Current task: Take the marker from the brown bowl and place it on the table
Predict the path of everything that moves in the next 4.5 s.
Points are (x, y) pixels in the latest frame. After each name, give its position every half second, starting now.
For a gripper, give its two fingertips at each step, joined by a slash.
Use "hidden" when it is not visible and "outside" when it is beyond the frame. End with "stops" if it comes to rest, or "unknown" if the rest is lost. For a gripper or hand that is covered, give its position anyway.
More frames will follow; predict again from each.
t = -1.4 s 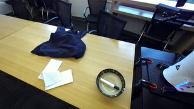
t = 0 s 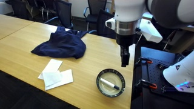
white marker with black cap: (110, 84) (110, 84) (110, 84) (110, 84) (110, 84) (109, 84) (110, 73) (112, 57) (111, 57) (110, 61)
gripper: (122, 53)/(123, 65) (118, 63)/(117, 75) (112, 71)/(109, 82) (110, 78)/(106, 88) (107, 79)/(104, 87) (106, 82)/(105, 85) (103, 78)/(102, 80) (107, 55)/(107, 57) (108, 50)/(108, 52) (110, 49)/(110, 57)

